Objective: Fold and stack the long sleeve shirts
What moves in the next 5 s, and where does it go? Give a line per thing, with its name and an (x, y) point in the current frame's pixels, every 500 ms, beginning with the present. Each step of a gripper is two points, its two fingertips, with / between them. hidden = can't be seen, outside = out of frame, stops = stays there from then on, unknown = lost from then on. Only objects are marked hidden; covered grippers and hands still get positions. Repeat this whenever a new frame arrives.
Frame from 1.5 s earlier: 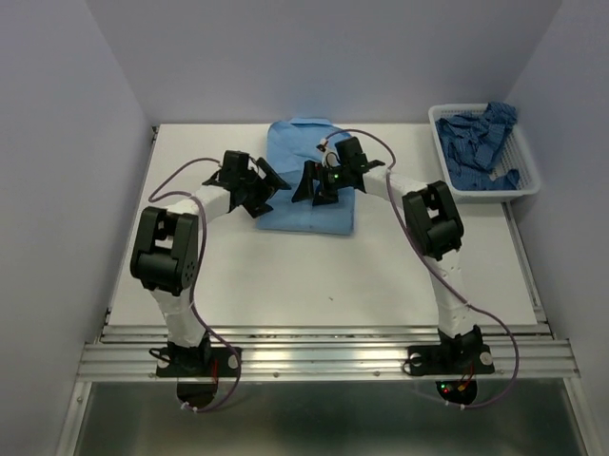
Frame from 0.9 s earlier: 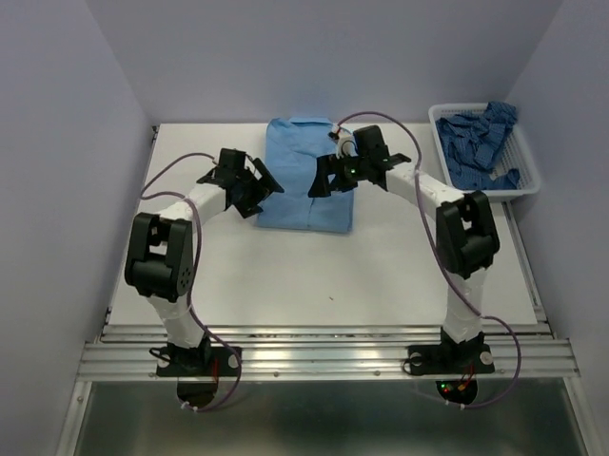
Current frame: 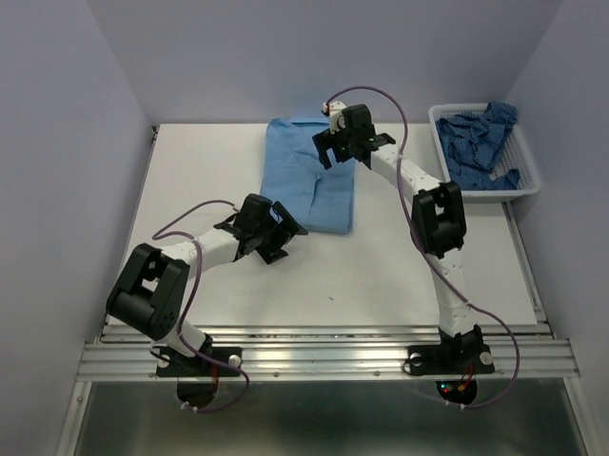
light blue shirt: (307, 177) (312, 190) (317, 203) (318, 201) (308, 212) (285, 225) (269, 237) (268, 241) (273, 239) (279, 237) (281, 233)
robot's left gripper: (287, 252)/(306, 232) (290, 255)/(310, 234) (275, 256)/(290, 237) (284, 240)/(284, 240) (268, 241)/(268, 241) (249, 233)/(249, 233) (247, 229)/(247, 229) (249, 226)/(249, 226) (263, 221)/(263, 221) (293, 203)/(293, 203) (289, 200)/(317, 191)
robot's right gripper: (319, 161)/(342, 148) (320, 191)/(342, 183) (337, 232)/(360, 232) (338, 221)/(362, 220) (324, 196)/(334, 193) (268, 248)/(270, 247) (257, 275)/(261, 272) (298, 212)/(306, 209) (308, 221)/(312, 220) (313, 221)/(317, 220) (324, 199)/(351, 197)

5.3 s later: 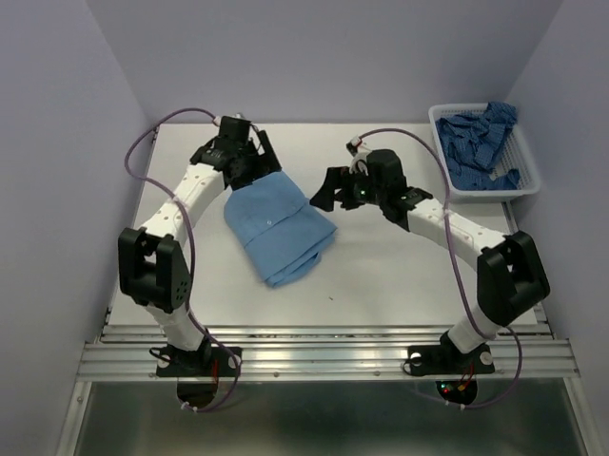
light blue shirt: (279, 229) (275, 224) (278, 231) (275, 226) (274, 226) (273, 223) (296, 209) (376, 183) (385, 212) (369, 229) (337, 233)
robot's left gripper: (255, 183)/(282, 170) (252, 219)/(276, 207) (251, 217)/(279, 208) (302, 225)/(331, 233) (298, 238)/(324, 250) (301, 236)/(302, 236) (318, 217)/(318, 217) (373, 172)/(373, 172) (396, 202)/(396, 202) (354, 212)/(354, 212) (311, 227)/(311, 227)
robot's right gripper: (310, 202)/(332, 198) (286, 227)/(308, 225) (298, 211)/(319, 210) (358, 191)/(381, 194) (357, 194)/(379, 196) (356, 195)/(378, 196) (371, 195)/(396, 201) (405, 184)/(434, 195) (412, 188)/(443, 200) (408, 190)/(438, 201) (399, 193)/(429, 203)

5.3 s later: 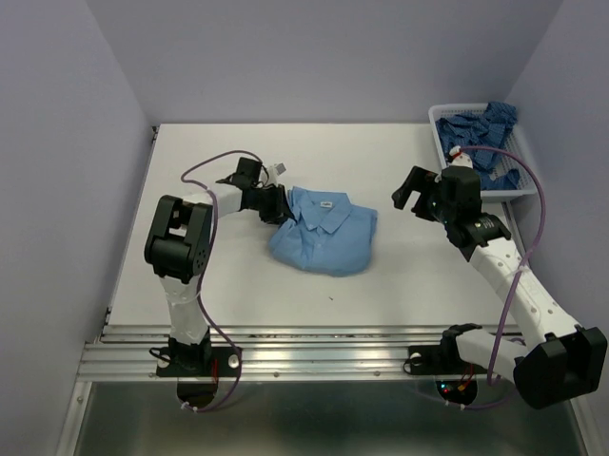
light blue shirt: (324, 233) (320, 233) (319, 234) (318, 234) (313, 235) (275, 217) (225, 179) (215, 170) (215, 169) (214, 161) (211, 148)
robot's left gripper: (293, 224)/(298, 223) (229, 188)/(259, 180) (301, 211)/(326, 206) (311, 226)/(334, 220) (307, 223)/(329, 214) (270, 210)/(294, 199) (182, 165)/(207, 157) (175, 151)/(201, 147) (196, 176)/(220, 162) (204, 201)/(225, 187) (176, 172)/(199, 160)
robot's right gripper: (396, 193)/(426, 203) (384, 197)/(412, 203) (357, 244)/(376, 246) (335, 257)/(348, 257) (345, 250)/(347, 239) (351, 240)/(375, 242) (353, 220)/(379, 221) (349, 222)/(375, 224) (350, 228)/(376, 230) (353, 228)/(379, 230) (361, 220)/(389, 223)

